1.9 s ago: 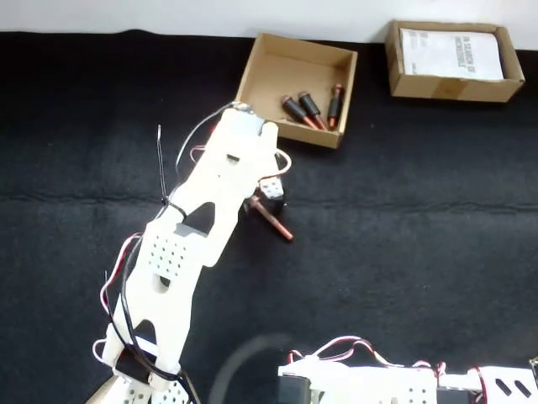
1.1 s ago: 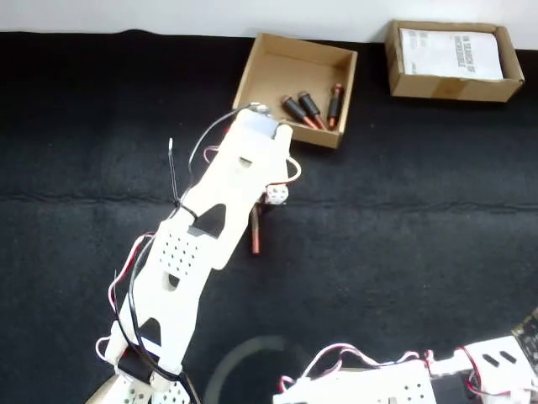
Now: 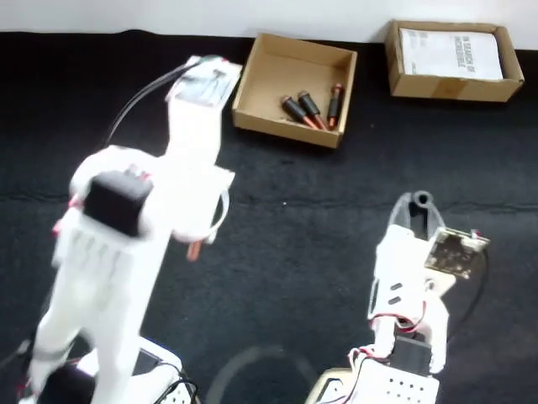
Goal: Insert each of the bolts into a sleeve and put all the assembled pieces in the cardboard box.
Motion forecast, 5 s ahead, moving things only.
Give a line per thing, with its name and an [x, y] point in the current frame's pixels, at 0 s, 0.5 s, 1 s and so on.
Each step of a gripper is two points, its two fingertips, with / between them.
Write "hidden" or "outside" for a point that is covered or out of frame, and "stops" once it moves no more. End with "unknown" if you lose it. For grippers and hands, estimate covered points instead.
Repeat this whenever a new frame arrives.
copper bolt: [202, 226] [222, 201] [244, 177] [283, 174] [300, 197] [309, 205] [313, 212] [312, 230] [314, 246] [318, 252] [330, 226]
black sleeve: [419, 209] [362, 231] [308, 252] [308, 252] [308, 251] [310, 250] [312, 249] [312, 249] [314, 249] [318, 249] [331, 222]
left gripper: [200, 203]/[214, 207] [218, 183]/[235, 188] [237, 163]/[256, 169] [272, 152]/[289, 159] [290, 175]/[308, 184] [300, 182]/[318, 192] [305, 188]/[323, 198] [303, 209]/[321, 220] [295, 224]/[316, 242] [275, 229]/[307, 252] [228, 219]/[258, 235]
right gripper: [409, 195]/[431, 203] [351, 224]/[373, 226] [297, 250]/[318, 247] [297, 250]/[318, 247] [297, 249]/[318, 247] [299, 249]/[320, 246] [301, 248]/[322, 246] [301, 248]/[322, 246] [304, 247]/[325, 245] [307, 245]/[329, 243] [318, 215]/[342, 215]

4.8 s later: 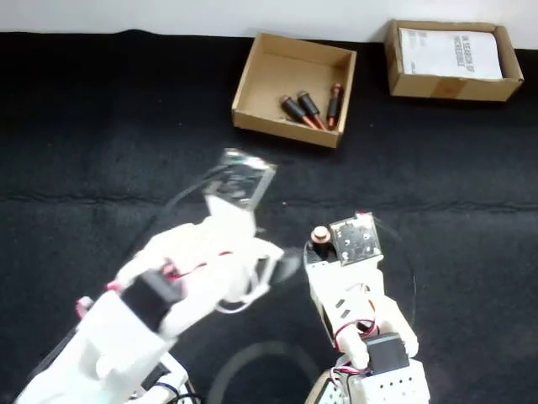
copper bolt: [320, 252] [342, 195] [349, 141] [335, 94] hidden hidden hidden hidden [323, 105] stops
black sleeve: [320, 249] [342, 191] [350, 137] [336, 88] hidden hidden hidden hidden [323, 98] stops
left gripper: [261, 231]/[301, 252] [191, 206]/[210, 216] [144, 200]/[151, 202] [135, 219]/[142, 222] [133, 223]/[140, 226] [133, 223]/[140, 226] [133, 223]/[140, 226] [132, 224]/[140, 226] [132, 225]/[140, 227] [136, 225]/[144, 227] [140, 246]/[148, 249]
right gripper: [308, 244]/[331, 242] [328, 183]/[355, 183] [336, 128]/[363, 130] [324, 85]/[347, 85] [318, 84]/[341, 84] [314, 93]/[337, 92] [317, 93]/[345, 93] [350, 60]/[395, 60] [383, 27]/[446, 28] [411, 237]/[467, 238] [390, 260]/[428, 265]

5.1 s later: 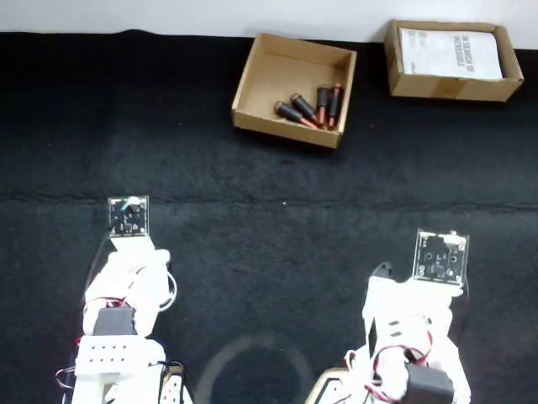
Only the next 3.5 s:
right gripper: [386, 264]/[420, 270] [368, 287]/[392, 288] [363, 275]/[383, 278] [356, 285]/[369, 285] stops

